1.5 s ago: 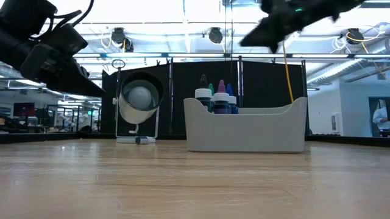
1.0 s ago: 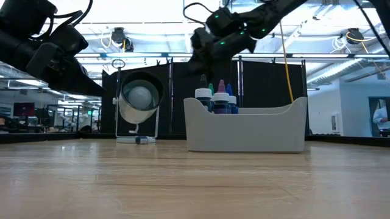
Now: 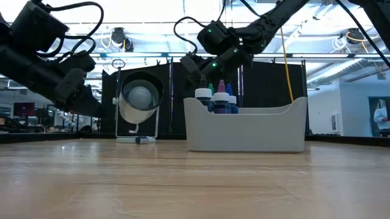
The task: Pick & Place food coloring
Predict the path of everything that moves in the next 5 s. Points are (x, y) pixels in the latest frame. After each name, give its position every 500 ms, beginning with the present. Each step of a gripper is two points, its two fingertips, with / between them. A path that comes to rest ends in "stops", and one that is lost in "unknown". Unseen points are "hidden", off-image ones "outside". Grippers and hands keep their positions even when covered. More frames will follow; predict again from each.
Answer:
white plastic bin: (246, 126) (246, 126) (246, 126) (246, 126) (246, 126) (246, 126) (257, 126) (263, 126) (266, 126) stops
food coloring bottle with black tip: (204, 109) (204, 109) (204, 109) (204, 109) (204, 109) (204, 109) (224, 109) (224, 110) (227, 111) stops
food coloring bottle with purple tip: (222, 112) (222, 112) (222, 112) (222, 112) (222, 112) (222, 112) (235, 112) (238, 113) (241, 113) stops
food coloring bottle with green tip: (211, 114) (211, 114) (211, 114) (211, 114) (211, 114) (211, 114) (218, 113) (222, 114) hidden hidden hidden
food coloring bottle with blue tip: (229, 114) (229, 114) (229, 114) (229, 114) (229, 114) (229, 114) (236, 114) (240, 114) (244, 115) stops
robot's left gripper: (113, 117)/(113, 117) (113, 116)/(113, 116) (113, 116)/(113, 116) (113, 116)/(113, 116) (122, 103)/(121, 102) (169, 109)/(169, 109) (204, 117)/(204, 117) (206, 114)/(208, 114) (210, 111)/(211, 111) (176, 88)/(176, 89) (102, 78)/(102, 79)
robot's right gripper: (175, 104)/(175, 104) (167, 107)/(167, 107) (154, 104)/(154, 104) (143, 94)/(143, 94) (154, 79)/(154, 79) (200, 42)/(200, 42) (234, 42)/(234, 42) (237, 36)/(237, 36) (239, 40)/(239, 40) (202, 48)/(202, 48) (135, 94)/(135, 94)

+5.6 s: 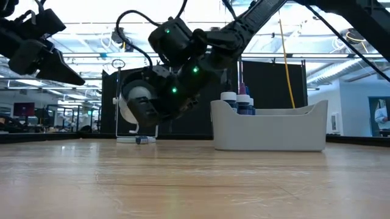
small dark bottle with white cap: (145, 140) (145, 140) (144, 140) (137, 140) (130, 140) (127, 141) (127, 141) (127, 141) (128, 141) (130, 141) (126, 142)
white plastic bin: (269, 127) (269, 127) (269, 127) (269, 127) (269, 127) (269, 127) (269, 127) (270, 127) (273, 127) (281, 127) (281, 127)
food coloring bottle with black tip: (229, 111) (229, 111) (229, 111) (230, 111) (231, 111) (231, 111) (231, 111) (232, 111) (234, 111) (239, 111) (246, 111)
food coloring bottle with purple tip: (243, 113) (243, 113) (243, 113) (243, 113) (243, 113) (243, 113) (244, 113) (246, 113) (250, 113) (258, 113) (262, 113)
robot's left gripper: (86, 84)/(86, 84) (86, 84)/(86, 84) (89, 80)/(88, 81) (88, 80)/(88, 81) (80, 90)/(79, 90) (80, 90)/(78, 90) (85, 111)/(84, 111) (104, 132)/(104, 132) (117, 142)/(118, 142) (129, 143)/(130, 143) (124, 145)/(125, 145)
robot's right gripper: (150, 127)/(150, 127) (161, 131)/(161, 131) (155, 144)/(155, 144) (136, 151)/(136, 151) (120, 147)/(120, 147) (141, 127)/(141, 127) (144, 136)/(144, 136) (145, 136)/(145, 136) (145, 140)/(145, 140) (139, 143)/(139, 143) (127, 148)/(127, 148)

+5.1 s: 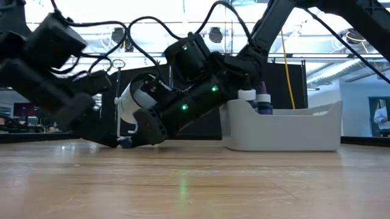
small dark bottle with white cap: (125, 142) (99, 144) (7, 150) hidden hidden hidden (21, 150) (23, 150) (31, 150) (36, 149) (37, 148)
food coloring bottle with black tip: (247, 111) (273, 110) stops
robot's left gripper: (121, 145)/(121, 145) (105, 129)/(103, 128) (98, 140)/(96, 140) (12, 97)/(8, 97) outside outside outside outside (42, 153)/(35, 155) (24, 158)/(17, 160) outside
robot's right gripper: (124, 149)/(124, 149) (105, 154)/(105, 154) (117, 152)/(117, 152) (122, 149)/(122, 149) (119, 102)/(119, 102) (129, 118)/(129, 118) (134, 123)/(134, 123) (113, 91)/(115, 92) (106, 87)/(113, 97) (85, 129)/(93, 128) (80, 125)/(90, 123)

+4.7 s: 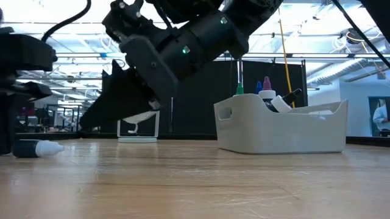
small dark bottle with white cap: (37, 148) (37, 148) (39, 148) (44, 148) (50, 146) (56, 143) (82, 123) (191, 41) (268, 66) (295, 94) (307, 108)
robot's left gripper: (0, 160)/outside (2, 162)/outside (11, 163)/(4, 165) (19, 161)/(13, 163) (31, 157)/(26, 158) (31, 157)/(26, 158) (18, 161)/(12, 163) (14, 159)/(8, 161) (28, 154)/(23, 156) (25, 154)/(20, 156) (21, 154)/(15, 156)
robot's right gripper: (82, 129)/(91, 127) (62, 138)/(76, 135) (60, 147)/(76, 141) (55, 150)/(72, 144) (47, 163)/(67, 156) (58, 160)/(64, 158) (78, 135)/(81, 134) (187, 47)/(187, 47) (285, 68)/(283, 68) (299, 91)/(296, 91) (309, 109)/(306, 109)

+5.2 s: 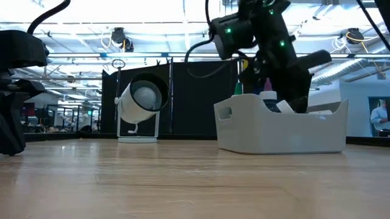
white plastic bin: (281, 126) (281, 126) (281, 126) (282, 126) (282, 126) (282, 126) (274, 126) (269, 126) (264, 126) stops
food coloring bottle with purple tip: (268, 111) (273, 111) (270, 112) (269, 112) (269, 112) (269, 112) (260, 111) (253, 111) (246, 111) stops
food coloring bottle with green tip: (239, 114) (239, 114) (239, 114) (239, 114) (239, 114) (239, 114) (232, 114) (228, 114) (224, 114) stops
food coloring bottle with blue tip: (259, 113) hidden (258, 114) (258, 114) (258, 114) (258, 114) (251, 114) (246, 114) (242, 114) stops
robot's left gripper: (21, 154)/(15, 156) (21, 154)/(15, 156) (21, 154)/(16, 156) (21, 154)/(16, 155) (25, 151)/(20, 153) (25, 151)/(20, 153) (27, 151)/(22, 153) (27, 151)/(22, 153) (31, 151)/(26, 153) (50, 145)/(46, 147) (88, 124)/(85, 125)
robot's right gripper: (304, 115)/(301, 114) (318, 121)/(309, 120) (301, 99)/(292, 97) (283, 58)/(280, 58) (332, 77)/(332, 77) (347, 118)/(347, 118) (322, 121)/(322, 121) (322, 118)/(322, 118) (342, 129)/(342, 129) (361, 132)/(361, 132) (347, 122)/(347, 122)

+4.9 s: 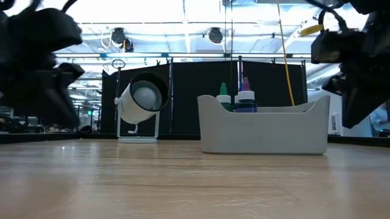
robot's left gripper: (79, 128)/(75, 129) (110, 119)/(108, 119) (132, 76)/(128, 77) outside outside (85, 13)/(85, 13) (88, 39)/(88, 39) (93, 57)/(93, 57) (95, 64)/(93, 64) stops
robot's right gripper: (345, 124)/(345, 124) (365, 121)/(365, 121) (328, 82)/(328, 82) outside (303, 9)/(303, 9) outside (302, 42)/(302, 42) (300, 63)/(300, 63) (299, 58)/(299, 58) stops

